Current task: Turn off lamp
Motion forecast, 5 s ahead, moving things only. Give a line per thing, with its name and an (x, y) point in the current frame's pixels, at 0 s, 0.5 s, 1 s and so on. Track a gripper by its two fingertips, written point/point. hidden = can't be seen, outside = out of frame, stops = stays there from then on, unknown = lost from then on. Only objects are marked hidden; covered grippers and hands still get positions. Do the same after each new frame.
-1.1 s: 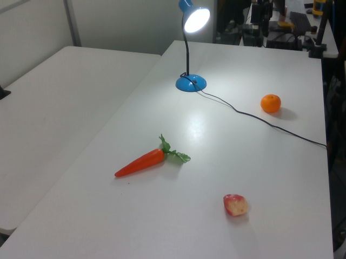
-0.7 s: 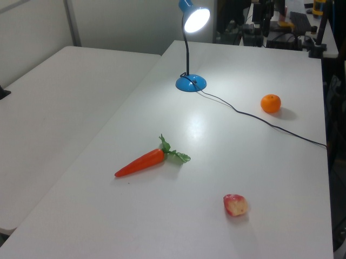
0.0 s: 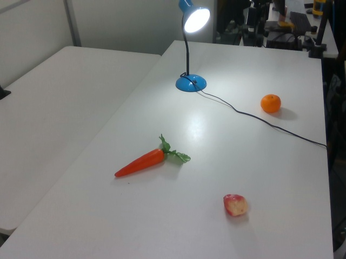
gripper: (260, 34)/(252, 39) (248, 40)/(242, 43) (237, 40)/(237, 41) (230, 44)/(229, 44) (218, 53)/(218, 53) (207, 66)/(207, 66) (200, 73)/(200, 73) (198, 77)/(197, 77) (196, 81)/(196, 81) stops

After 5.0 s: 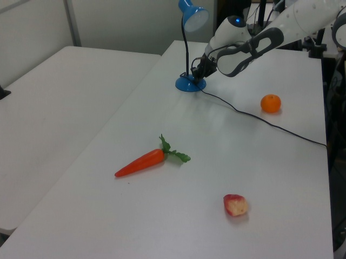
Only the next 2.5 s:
gripper: (196, 82)/(195, 82) (196, 81)/(195, 81) (207, 75)/(207, 75) (232, 64)/(231, 65) (257, 43)/(250, 47) (269, 34)/(263, 39)

